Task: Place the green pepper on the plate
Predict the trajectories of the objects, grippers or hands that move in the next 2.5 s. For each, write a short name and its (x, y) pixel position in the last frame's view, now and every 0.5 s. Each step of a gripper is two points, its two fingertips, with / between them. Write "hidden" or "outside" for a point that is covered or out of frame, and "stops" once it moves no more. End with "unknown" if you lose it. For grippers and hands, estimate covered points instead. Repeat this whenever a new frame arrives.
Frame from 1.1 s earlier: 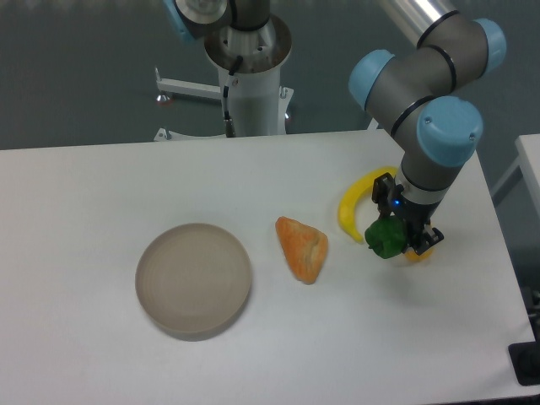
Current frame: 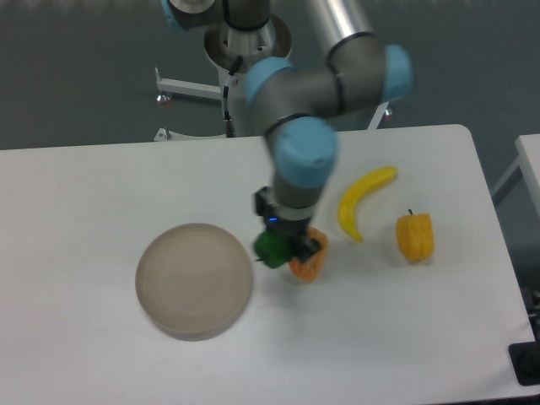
green pepper: (273, 248) (201, 261) (169, 274) (172, 272) (176, 270) (179, 268)
robot gripper: (266, 234)/(292, 258) (189, 247)/(218, 272) (164, 256)/(204, 289) (233, 245)/(271, 281) (302, 234)/(338, 273) (355, 225)/(390, 267)

